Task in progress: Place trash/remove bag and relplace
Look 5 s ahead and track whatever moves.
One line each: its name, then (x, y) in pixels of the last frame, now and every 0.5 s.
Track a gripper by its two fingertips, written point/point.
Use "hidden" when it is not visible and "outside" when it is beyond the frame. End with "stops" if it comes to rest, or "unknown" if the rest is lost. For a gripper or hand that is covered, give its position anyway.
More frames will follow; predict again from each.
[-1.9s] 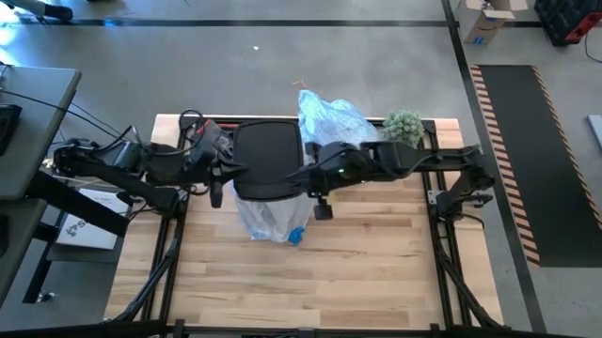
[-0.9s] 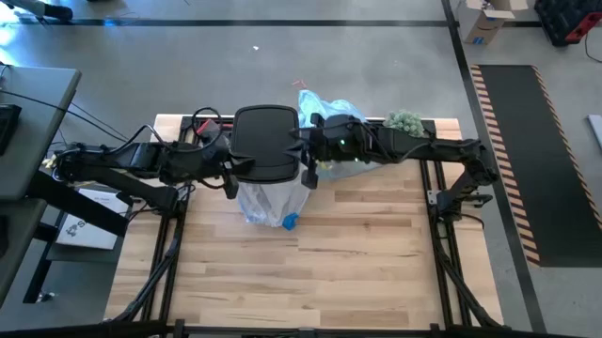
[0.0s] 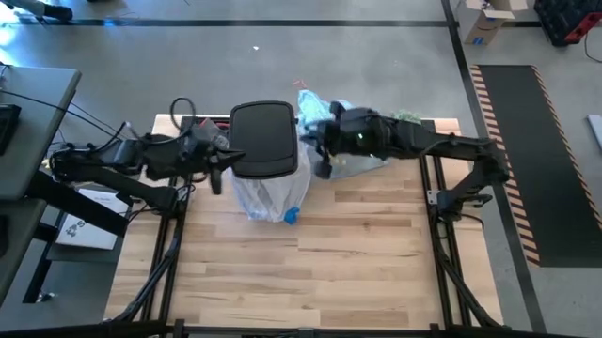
black lidded trash bin with white liner: (267, 161) (267, 161) (264, 152) (263, 147) (263, 147) (263, 147) (262, 143) stops
robot's left gripper: (247, 153)/(247, 153) (229, 189)/(229, 189) (227, 166)/(227, 166) (227, 160)/(227, 160) (248, 193)/(248, 193) (256, 178)/(256, 178) (245, 164)/(245, 164) (246, 188)/(246, 188) (253, 180)/(253, 180) (232, 181)/(232, 181) (239, 189)/(239, 189)
robot's right gripper: (298, 139)/(298, 139) (308, 193)/(308, 193) (286, 180)/(286, 180) (297, 173)/(297, 173) (371, 183)/(371, 183) (390, 192)/(390, 192) (392, 186)/(392, 186) (386, 196)/(386, 196) (386, 200)/(386, 200) stops

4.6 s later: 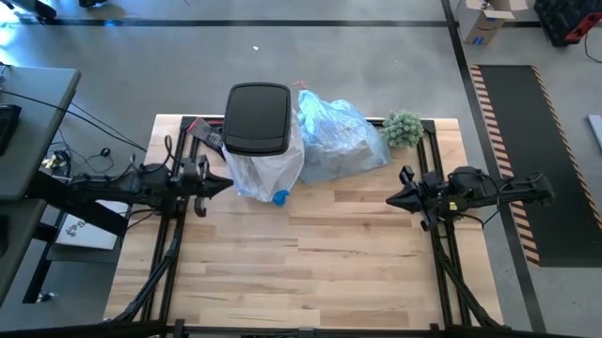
robot's left gripper: (233, 183)/(233, 183) (240, 189)/(240, 189) (240, 191)/(240, 191) (242, 194)/(242, 194) (241, 194)/(241, 194) (235, 195)/(235, 195) stops

